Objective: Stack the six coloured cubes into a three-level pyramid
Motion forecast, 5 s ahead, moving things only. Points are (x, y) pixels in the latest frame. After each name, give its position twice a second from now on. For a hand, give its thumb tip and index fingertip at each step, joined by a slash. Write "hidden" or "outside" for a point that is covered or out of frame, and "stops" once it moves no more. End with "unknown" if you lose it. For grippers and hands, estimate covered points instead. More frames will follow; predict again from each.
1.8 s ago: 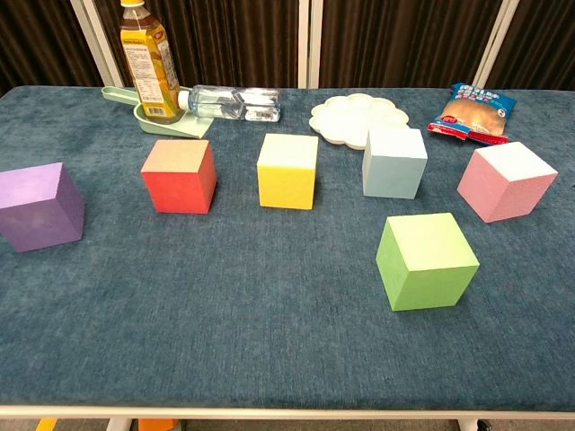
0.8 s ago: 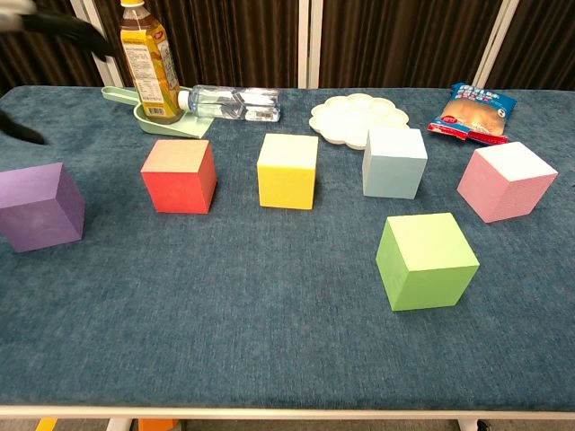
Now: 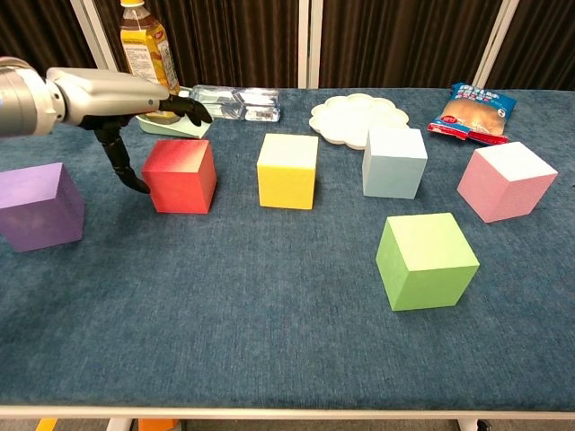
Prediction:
yellow cube: (287, 171) (287, 171) (287, 171) (287, 171) (287, 171) (287, 171) (287, 171) (287, 171) (285, 171) (271, 171) (252, 171)
left robot hand: (148, 191)/(211, 121) (164, 196)/(210, 142) (179, 200)/(216, 152) (185, 199)/(223, 148) (180, 195)/(224, 138) (135, 178)/(182, 109) (54, 158)/(102, 75) (24, 160)/(75, 71) (24, 158)/(75, 67) (26, 157)/(75, 63) (22, 156)/(71, 62)
right robot hand: outside outside outside outside outside outside (466, 159)/(424, 54) (347, 174)/(314, 86) (302, 185)/(275, 109) (284, 180)/(259, 106) (264, 181)/(239, 108)

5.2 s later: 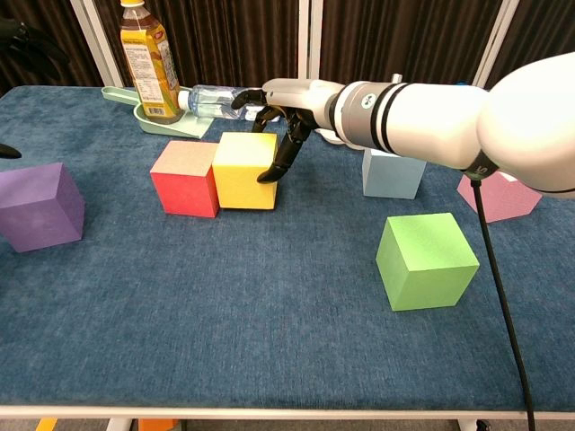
red cube: (190, 179) (182, 179) stops
yellow cube: (246, 171) (236, 171) (240, 175) (238, 178) (235, 178) stops
light blue cube: (394, 163) (394, 163) (394, 163) (394, 163) (394, 163) (394, 163) (394, 163) (394, 163) (394, 163) (391, 160) (355, 153)
left robot hand: (21, 155)/(68, 61) (18, 154)/(66, 60) (19, 157)/(67, 62) (18, 159)/(66, 64) (15, 160)/(64, 65) (13, 161)/(64, 66) (14, 158)/(65, 61) (0, 139)/(41, 45) (0, 149)/(47, 49) (0, 147)/(45, 47) (1, 141)/(47, 40)
right robot hand: (258, 180)/(233, 108) (248, 180)/(223, 108) (251, 184)/(225, 112) (250, 187)/(224, 115) (247, 188)/(222, 116) (243, 189)/(218, 119) (250, 189)/(222, 118) (375, 134)/(349, 50) (393, 162)/(368, 88) (389, 166)/(369, 98) (353, 159)/(329, 87)

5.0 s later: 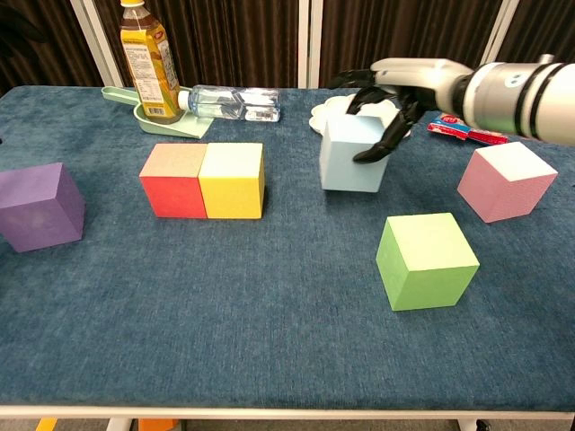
light blue cube: (355, 153) (307, 171) (301, 176) (296, 176) (292, 177) (287, 180) stops
left robot hand: (1, 141)/(47, 40) (0, 141)/(37, 40) (0, 140)/(31, 39) (0, 139)/(27, 38) (0, 139)/(25, 38) (0, 139)/(24, 38) (0, 137)/(24, 35) (0, 137)/(31, 36) stops
right robot hand: (353, 159)/(329, 87) (306, 181)/(275, 108) (299, 186)/(270, 111) (293, 187)/(266, 112) (288, 188)/(263, 113) (287, 189)/(261, 115) (303, 184)/(274, 109) (307, 191)/(279, 119) (302, 195)/(273, 121) (295, 192)/(269, 121) (293, 192)/(268, 121)

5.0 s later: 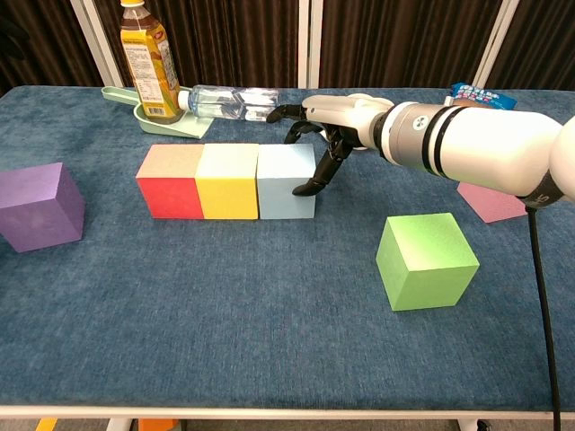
purple cube: (37, 207) (37, 207) (37, 207) (37, 207) (37, 207) (37, 207) (37, 206) (42, 187) (60, 118) (139, 112) (172, 121)
left robot hand: (0, 137)/(29, 38) (0, 136)/(31, 35) (0, 135)/(29, 32) (0, 138)/(23, 36) (1, 166)/(43, 70) (19, 208)/(64, 107) (32, 225)/(67, 136) (40, 203)/(67, 136) (54, 134)/(84, 68) (133, 125)/(167, 68) (167, 133)/(199, 80)
right robot hand: (293, 192)/(268, 121) (309, 180)/(283, 108) (336, 159)/(314, 90) (307, 172)/(286, 106) (363, 124)/(339, 49) (431, 89)/(406, 5) (446, 96)/(423, 11) (452, 98)/(432, 14) (464, 86)/(447, 2) (479, 84)/(461, 1) (482, 87)/(465, 3)

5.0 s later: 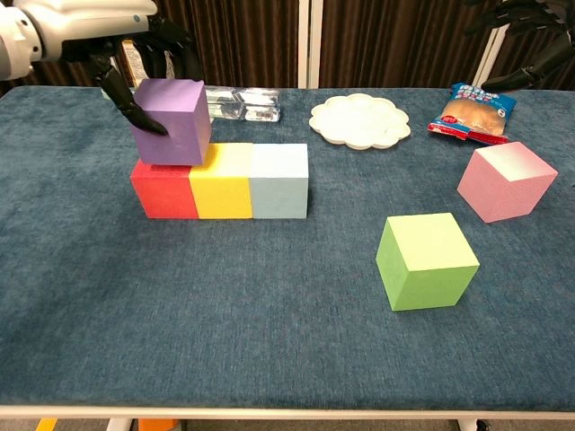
purple cube: (172, 121) (181, 127) (185, 132) stops
pink cube: (506, 181) (506, 181) (506, 181) (506, 181) (506, 181) (506, 181) (506, 181) (506, 181) (500, 178) (441, 147) (369, 171)
left robot hand: (167, 133)/(199, 80) (181, 140)/(209, 87) (185, 145)/(213, 91) (183, 147)/(212, 92) (181, 149)/(217, 87) (174, 150)/(220, 66) (132, 127)/(176, 20) (22, 103)/(49, 4) (5, 103)/(27, 20) outside outside
right robot hand: (482, 87)/(465, 3) (485, 88)/(469, 4) (483, 90)/(467, 6) (482, 90)/(466, 6) (483, 90)/(467, 7) (489, 91)/(473, 9) (519, 114)/(492, 30) (544, 184)/(493, 97) (517, 185)/(465, 115) (456, 154)/(419, 77) (376, 177)/(347, 106)

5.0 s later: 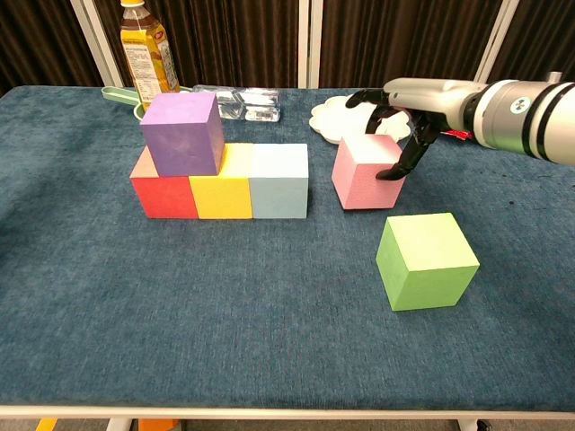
pink cube: (369, 171) (368, 175) (368, 175) (368, 166) (382, 110) (322, 110) (282, 118) (263, 125) (255, 129) (251, 130) (251, 133)
right robot hand: (376, 177)/(347, 106) (393, 183)/(340, 109) (397, 198)/(333, 135) (387, 188)/(344, 129) (402, 135)/(361, 63) (341, 133)/(301, 58) (301, 140)/(260, 69) (281, 147)/(241, 80) (273, 150)/(234, 84) (269, 152)/(232, 87) (269, 156)/(233, 90)

